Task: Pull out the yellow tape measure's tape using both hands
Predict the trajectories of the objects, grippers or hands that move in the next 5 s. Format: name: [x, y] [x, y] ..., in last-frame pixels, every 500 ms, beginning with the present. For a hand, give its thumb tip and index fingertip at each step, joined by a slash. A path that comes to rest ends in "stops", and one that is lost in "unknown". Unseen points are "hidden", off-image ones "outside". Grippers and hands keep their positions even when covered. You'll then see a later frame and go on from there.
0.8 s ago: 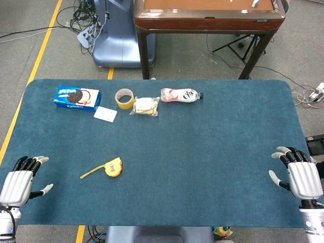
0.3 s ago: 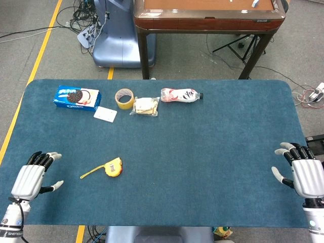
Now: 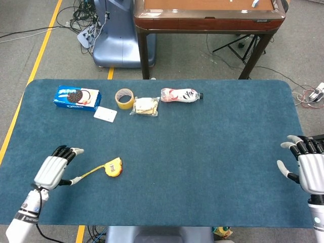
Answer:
yellow tape measure: [113, 168] [113, 168] [114, 168] [112, 162] [110, 158] [110, 157] [110, 157] [111, 159] [111, 156] [118, 156] [126, 153]
left hand: [81, 178]/[83, 151] [110, 179]/[117, 149] [119, 178]/[127, 148] [115, 171]/[120, 141] [108, 167]/[113, 142] [105, 167]/[111, 145] [106, 167]/[113, 147] [108, 168]/[113, 149] [110, 167]/[112, 148] [117, 166]/[119, 146] [126, 164]/[126, 143]
right hand: [278, 161]/[281, 145] [280, 162]/[284, 146] [284, 163]/[288, 147] [286, 164]/[290, 148] [287, 166]/[292, 150] [288, 167]/[293, 151] [290, 168]/[295, 152] [288, 168]/[293, 152] [275, 166]/[278, 150] [232, 162]/[230, 146] [194, 162]/[190, 146]

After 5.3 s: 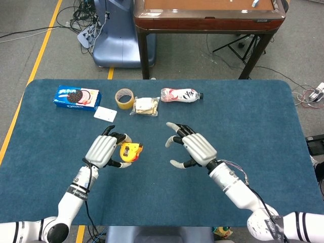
yellow tape measure: [131, 152] [134, 153] [136, 154] [136, 154] [136, 154] [134, 153] [135, 153] [135, 152] [134, 152] [126, 153] [115, 155]
left hand: [131, 164]/[131, 142] [135, 166]/[135, 143] [136, 167]/[137, 144] [137, 167]/[137, 144] [135, 166]/[136, 144] [134, 165]/[135, 143] [135, 164]/[135, 143] [135, 164]/[135, 142] [134, 164]/[134, 142] [126, 164]/[126, 143] [115, 166]/[116, 146]
right hand: [171, 161]/[167, 146] [156, 158]/[152, 142] [151, 158]/[147, 143] [149, 159]/[145, 144] [149, 160]/[146, 147] [151, 158]/[152, 150] [152, 156]/[154, 151] [152, 155]/[155, 152] [153, 153]/[158, 151] [164, 150]/[169, 149] [180, 149]/[186, 149]

